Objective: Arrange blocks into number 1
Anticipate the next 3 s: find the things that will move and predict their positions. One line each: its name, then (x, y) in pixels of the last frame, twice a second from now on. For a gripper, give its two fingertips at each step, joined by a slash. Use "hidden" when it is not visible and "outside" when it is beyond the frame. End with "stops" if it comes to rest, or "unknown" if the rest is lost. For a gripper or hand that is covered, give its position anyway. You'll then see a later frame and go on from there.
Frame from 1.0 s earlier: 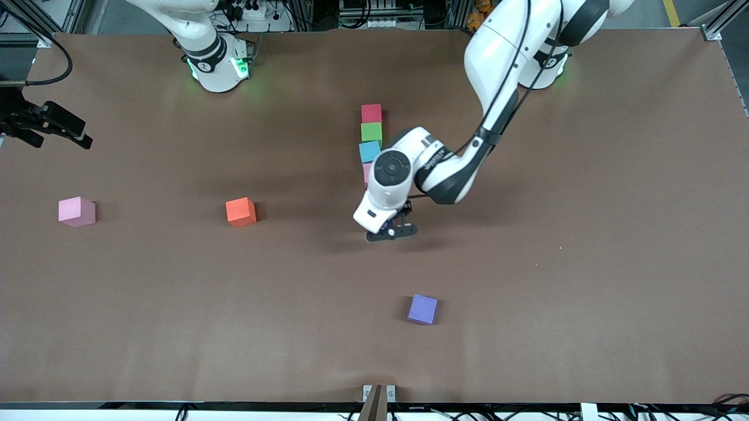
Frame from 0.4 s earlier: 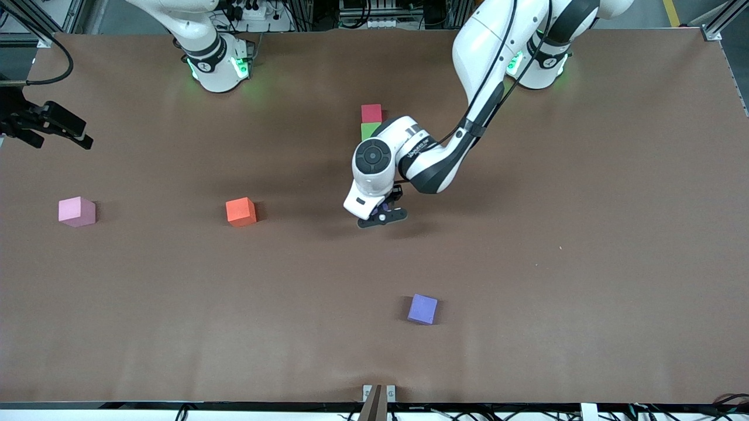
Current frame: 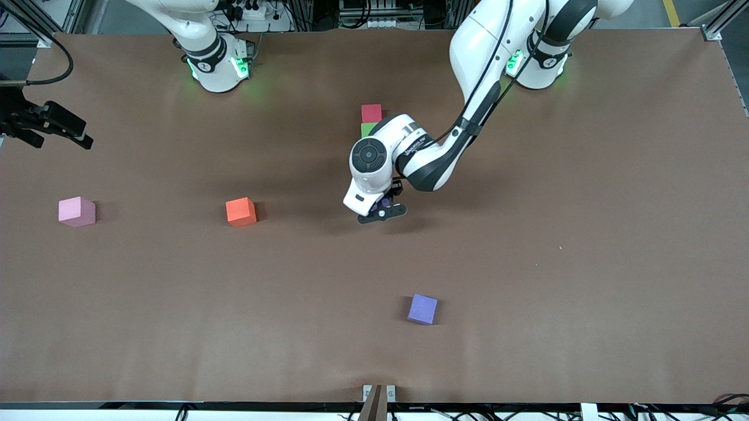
robot's left gripper: (369, 202)/(385, 198) (366, 196)/(384, 192) (361, 197)/(392, 189) (418, 226)/(455, 220) (508, 245)/(550, 235) (596, 237)/(644, 229) (676, 191)/(726, 187)

